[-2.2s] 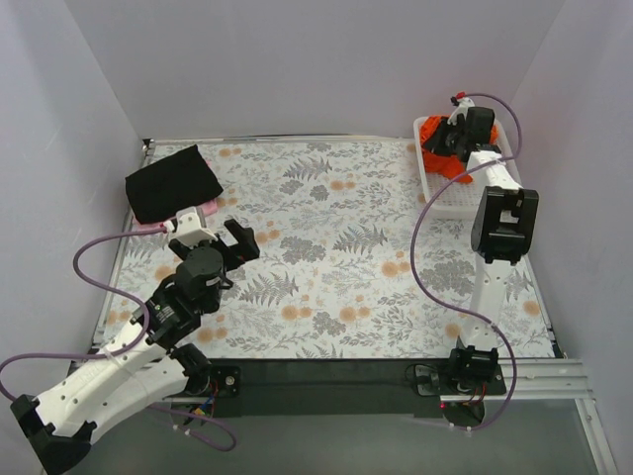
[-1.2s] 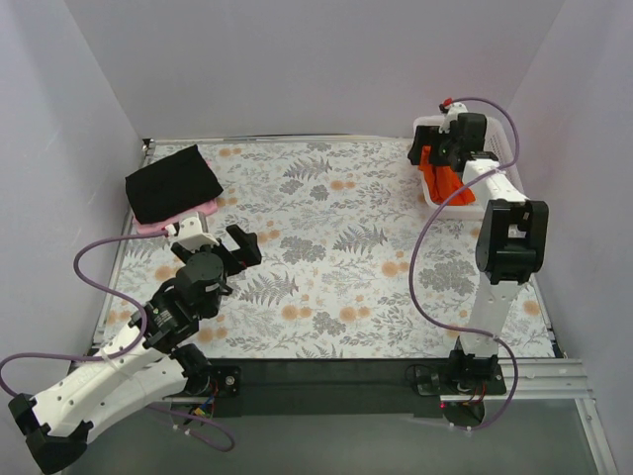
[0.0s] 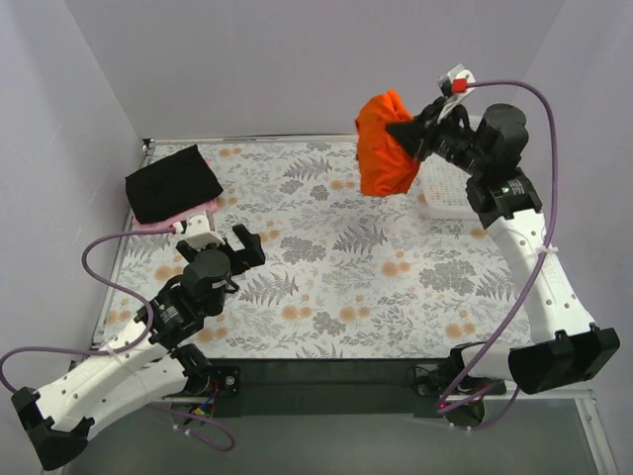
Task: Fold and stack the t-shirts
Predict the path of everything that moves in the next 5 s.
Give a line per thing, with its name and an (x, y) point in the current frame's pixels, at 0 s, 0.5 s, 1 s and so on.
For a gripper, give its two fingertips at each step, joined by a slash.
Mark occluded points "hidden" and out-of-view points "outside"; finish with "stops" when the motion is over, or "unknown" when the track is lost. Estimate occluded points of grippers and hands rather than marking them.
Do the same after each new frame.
orange t-shirt: (387, 146) (321, 268) (321, 268) (321, 268) (320, 259) (317, 244) (314, 230) (310, 225) (309, 228) (311, 234) (313, 241)
robot's left gripper: (220, 244)/(259, 234) (237, 251)/(275, 244) (258, 281)/(283, 279) (270, 289)/(287, 288) (280, 298)/(284, 298) (298, 214)/(302, 214) (304, 150)/(309, 150) (286, 154)/(290, 154) (254, 172)/(259, 171) (240, 188)/(244, 186) (236, 209)/(264, 197)
robot's right gripper: (387, 126)/(390, 124) (376, 218)/(405, 211) (376, 223)/(404, 213) (374, 224)/(402, 214) (372, 234)/(399, 226) (367, 243)/(393, 233) (359, 247)/(382, 233) (345, 270)/(364, 260) (361, 239)/(363, 238) (376, 205)/(379, 204) (360, 216)/(385, 207)

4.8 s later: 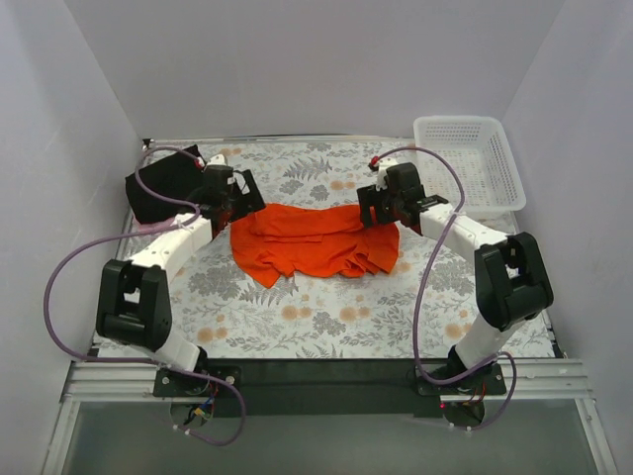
orange t-shirt: (313, 241) (313, 241) (313, 241) (313, 241) (313, 241) (313, 241) (302, 239) stops
robot's left gripper: (231, 214)/(262, 201) (249, 233)/(267, 227) (261, 241)/(278, 237) (259, 239)/(274, 235) (266, 237)/(273, 235) (267, 229)/(270, 228) (256, 198)/(259, 197) (253, 201)/(256, 200) (252, 202)/(256, 201) (250, 205)/(253, 204) (248, 224)/(253, 222)
robot's right gripper: (361, 218)/(384, 210) (367, 224)/(393, 215) (367, 235)/(392, 226) (368, 235)/(394, 226) (368, 238)/(394, 228) (359, 250)/(384, 240) (361, 260)/(386, 250) (367, 259)/(381, 254) (369, 250)/(377, 247) (373, 246)/(375, 245) (379, 235)/(381, 234)

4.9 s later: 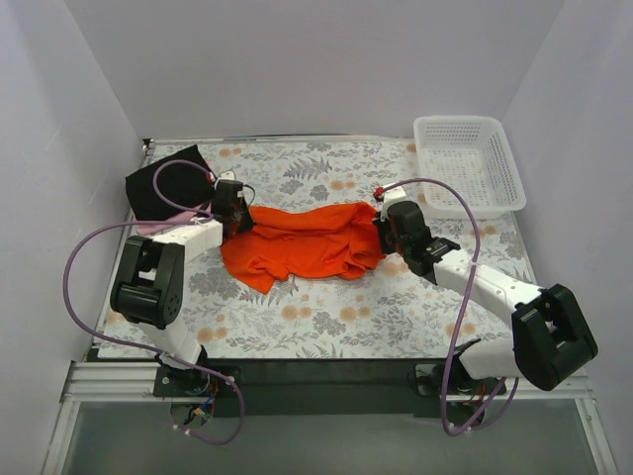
orange t-shirt: (301, 243) (301, 243) (301, 243) (301, 243) (302, 233) (331, 212) (330, 218) (329, 224) (322, 183) (313, 128) (316, 186)
robot's left gripper: (247, 223)/(251, 222) (251, 232)/(260, 228) (249, 227)/(257, 224) (251, 226)/(254, 224) (231, 178)/(235, 176) (195, 139)/(198, 138) (165, 124)/(169, 123) (192, 113)/(196, 112) (223, 67)/(226, 65) (193, 47)/(196, 46) (226, 214)/(229, 213)
robot's right gripper: (379, 235)/(381, 234) (379, 236)/(381, 235) (379, 236)/(381, 235) (381, 236)/(383, 235) (410, 184)/(412, 184) (464, 137)/(468, 136) (503, 123)/(508, 122) (472, 120)/(476, 119) (418, 85)/(421, 84) (436, 57)/(440, 56) (406, 208)/(409, 207)

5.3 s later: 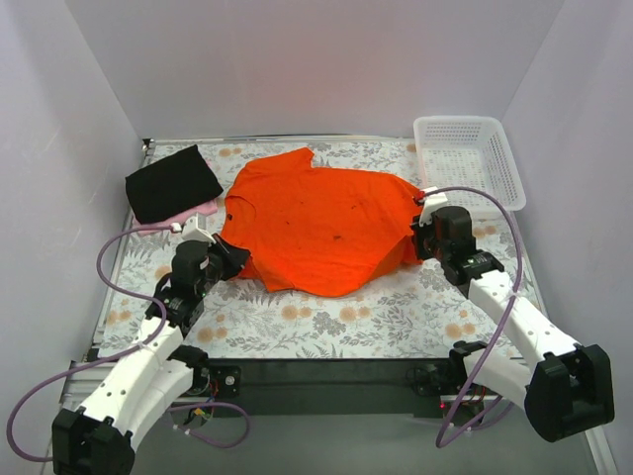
orange t-shirt: (318, 225) (318, 225) (318, 227) (318, 227) (318, 227) (320, 219) (320, 212) stops
robot's left gripper: (246, 251)/(249, 250) (244, 266)/(246, 264) (240, 269)/(258, 260) (240, 258)/(269, 244) (253, 239)/(282, 227) (255, 229)/(282, 216) (256, 220)/(282, 208) (246, 206)/(275, 198) (233, 260)/(261, 247) (239, 264)/(262, 252) (242, 259)/(263, 247)
robot's right gripper: (412, 239)/(414, 238) (427, 245)/(430, 244) (420, 250)/(438, 248) (401, 230)/(417, 227) (384, 225)/(396, 222) (382, 205)/(393, 204) (371, 188)/(382, 186) (377, 184)/(390, 181) (389, 227)/(402, 224) (393, 224)/(407, 220) (394, 224)/(408, 220)

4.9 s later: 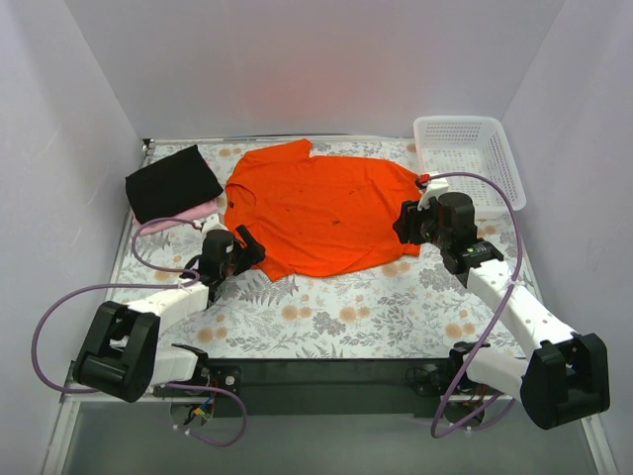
robot's left gripper: (242, 259)/(263, 247) (245, 257)/(263, 246) (252, 250)/(254, 248) (247, 254)/(250, 253) (243, 264)/(246, 263) (243, 269)/(245, 268) (243, 269)/(246, 268) (245, 269)/(248, 268) (243, 270)/(246, 268) (242, 269)/(245, 267) (247, 233)/(250, 232)
robot's right gripper: (394, 224)/(408, 220) (394, 224)/(408, 221) (394, 225)/(408, 221) (398, 227)/(413, 224) (398, 228)/(413, 225) (394, 224)/(407, 222) (399, 224)/(402, 224) (406, 249)/(408, 249) (405, 268)/(407, 268) (415, 260)/(417, 259) (423, 235)/(425, 235)

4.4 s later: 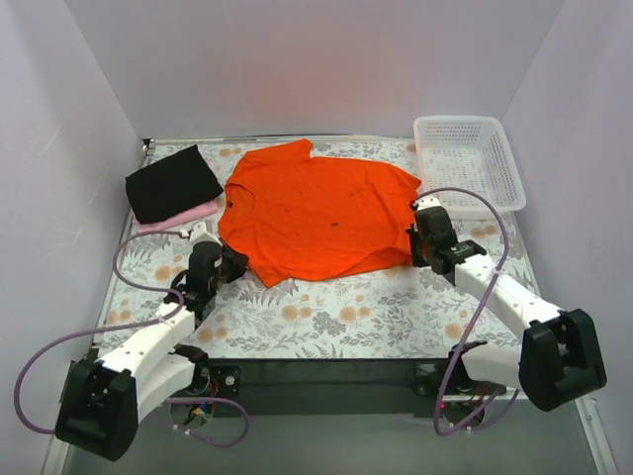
orange t-shirt: (315, 214) (316, 210) (317, 206) (318, 203) (318, 200) stops
robot's left gripper: (244, 257)/(247, 256) (247, 226)/(249, 224) (253, 211)/(256, 209) (253, 214)/(256, 212) (245, 209)/(248, 207) (239, 200)/(242, 198) (242, 194)/(245, 192) (232, 198)/(256, 182) (232, 227)/(256, 211) (233, 238)/(257, 222) (232, 240)/(257, 224)
robot's right gripper: (417, 253)/(420, 253) (423, 226)/(426, 225) (419, 221)/(421, 221) (418, 219)/(420, 219) (418, 203)/(420, 203) (419, 209)/(421, 208) (419, 194)/(422, 193) (398, 201)/(432, 194) (398, 233)/(423, 229) (402, 240)/(421, 237) (403, 241)/(416, 239)

